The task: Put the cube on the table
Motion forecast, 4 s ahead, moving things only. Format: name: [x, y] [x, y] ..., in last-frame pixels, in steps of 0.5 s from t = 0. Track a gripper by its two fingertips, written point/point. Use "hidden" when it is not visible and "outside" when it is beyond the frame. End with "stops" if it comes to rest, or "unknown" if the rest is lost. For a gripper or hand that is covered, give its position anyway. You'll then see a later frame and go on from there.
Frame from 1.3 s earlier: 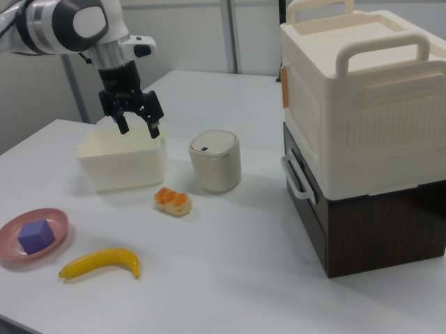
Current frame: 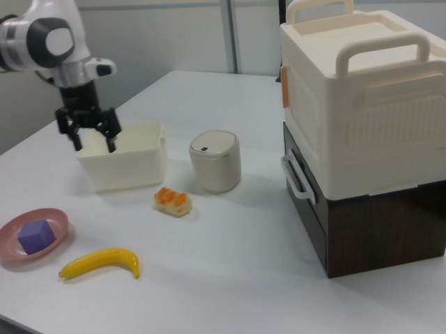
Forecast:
purple cube: [36, 237] [37, 237] [37, 237] [61, 224] [90, 207] [134, 208] [165, 216] stops
gripper: [112, 150]/[82, 149] [54, 196]/[21, 200] [45, 233]/[14, 239] [43, 225]/[23, 229] [82, 204]/[63, 206] [150, 199]/[128, 199] [167, 154]/[137, 154] [154, 126]/[126, 122] [156, 128]/[128, 121]

